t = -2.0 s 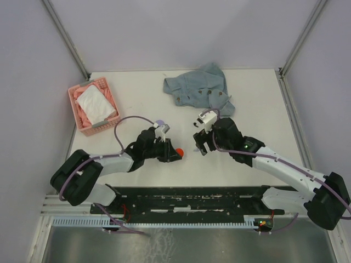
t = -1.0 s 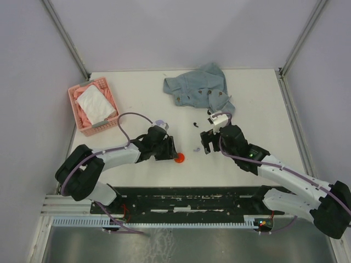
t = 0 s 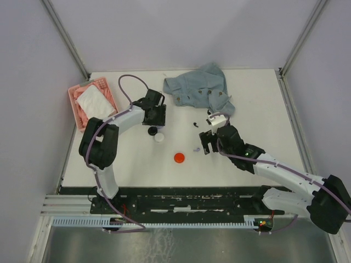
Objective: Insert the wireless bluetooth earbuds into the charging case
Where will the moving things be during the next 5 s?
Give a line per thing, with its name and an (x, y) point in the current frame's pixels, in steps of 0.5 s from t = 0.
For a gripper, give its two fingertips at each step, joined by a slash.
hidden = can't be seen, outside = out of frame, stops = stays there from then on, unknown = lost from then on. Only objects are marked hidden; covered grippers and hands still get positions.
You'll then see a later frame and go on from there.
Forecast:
purple charging case: (160, 124) (160, 124) (160, 124) (168, 127) (175, 132) (180, 135) (182, 137) (184, 138) (189, 143) (188, 144) (187, 145)
robot's left gripper: (152, 124)/(163, 125) (154, 124)/(164, 125) (156, 125)/(164, 125) (162, 126)/(171, 128) (172, 131)/(180, 135) (178, 133)/(185, 140) (181, 133)/(187, 142) (181, 135)/(188, 146) (180, 137)/(185, 148) (187, 142)/(188, 152) (189, 145)/(189, 153)
robot's right gripper: (202, 142)/(218, 134) (202, 142)/(218, 135) (202, 143)/(218, 135) (198, 140)/(213, 132) (193, 135)/(206, 128) (183, 134)/(194, 128) (182, 138)/(188, 135) (184, 139)/(187, 137) (191, 145)/(192, 142) (190, 149)/(190, 145) (188, 148)/(189, 144)

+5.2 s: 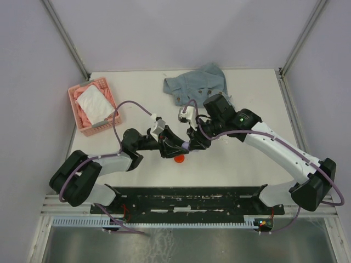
robot's right gripper: (188, 148)/(189, 144) (188, 145)/(189, 141) (188, 146)/(189, 142) (188, 147)/(189, 143) (187, 148)/(189, 138) (186, 146)/(188, 135) (187, 144)/(191, 132) stops

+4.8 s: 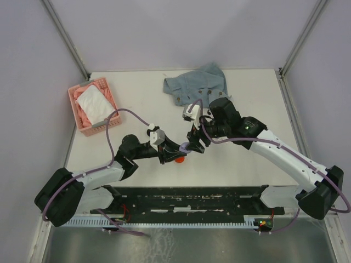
purple charging case: (185, 147) (186, 147) (172, 137) (167, 136) (167, 136) (167, 136) (167, 136) (167, 136) (168, 136) (169, 136) (171, 138)
robot's left gripper: (186, 150)/(187, 153) (186, 150)/(187, 153) (173, 140)/(175, 143) (168, 139)/(170, 142) (168, 140)/(170, 142) (168, 139)/(170, 141) (168, 139)/(170, 142) (168, 140)/(170, 142) (169, 140)/(171, 143) (170, 139)/(172, 142) (173, 140)/(174, 143)
robot's right gripper: (186, 148)/(190, 134) (187, 146)/(191, 133) (192, 142)/(201, 134) (195, 144)/(206, 140) (195, 147)/(206, 143) (195, 149)/(205, 145) (196, 151)/(205, 147) (196, 150)/(201, 148) (197, 149)/(199, 148) (195, 138)/(196, 137) (185, 130)/(186, 129)

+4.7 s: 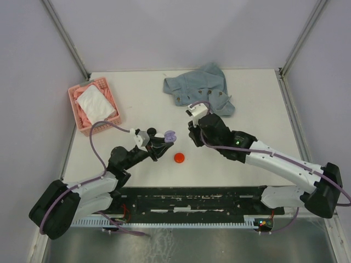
robot's right gripper: (190, 133)/(192, 132) (179, 130)/(181, 128) (172, 135)/(174, 133) (170, 134)/(172, 133) (172, 135)/(173, 133) (172, 137)/(173, 136) (171, 142)/(174, 137) (174, 144)/(182, 132) (176, 140)/(186, 127) (180, 134)/(191, 122) (183, 135)/(194, 124)

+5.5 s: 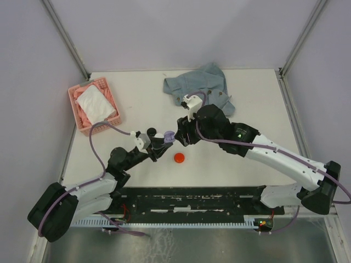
purple charging case: (169, 137) (170, 139) (171, 140) (172, 142) (172, 144) (173, 145) (174, 146) (174, 148) (174, 149) (174, 150) hidden
purple earbud: (171, 138) (171, 140) (171, 142) (172, 143) (173, 145) (174, 147) (174, 148) (174, 149) hidden hidden hidden
robot's left gripper: (170, 139)/(172, 142) (171, 141)/(173, 144) (172, 142)/(173, 145) (172, 142)/(173, 145) (173, 144)/(174, 147) (174, 147)/(176, 151) (175, 149)/(176, 152) (176, 149)/(177, 152) (177, 152)/(178, 155) (177, 150)/(178, 153) (178, 149)/(179, 153)
robot's right gripper: (175, 136)/(184, 130) (174, 139)/(180, 136) (171, 141)/(175, 139) (173, 140)/(174, 140) (179, 135)/(180, 135) (175, 141)/(176, 140) (174, 144)/(175, 143) (175, 147)/(176, 146) (174, 152)/(175, 150) (172, 154)/(175, 147) (170, 153)/(172, 145)

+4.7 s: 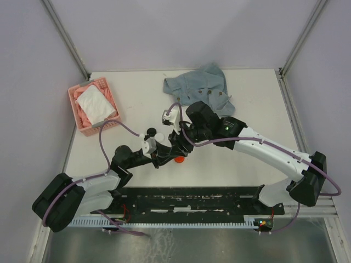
purple earbud: hidden hidden (218, 137) (218, 137) (217, 137) (213, 137) (209, 137) (207, 136) hidden hidden hidden
robot's left gripper: (178, 150)/(179, 154) (175, 144)/(176, 147) (168, 138)/(170, 140) stops
robot's right gripper: (170, 154)/(172, 147) (176, 145)/(180, 138) (203, 129)/(211, 125) (213, 135)/(219, 133) (213, 138)/(219, 136) (205, 138)/(210, 138) (203, 135)/(209, 133) (204, 137)/(208, 135) (205, 137)/(208, 136) (206, 139)/(208, 138) (196, 130)/(198, 129)

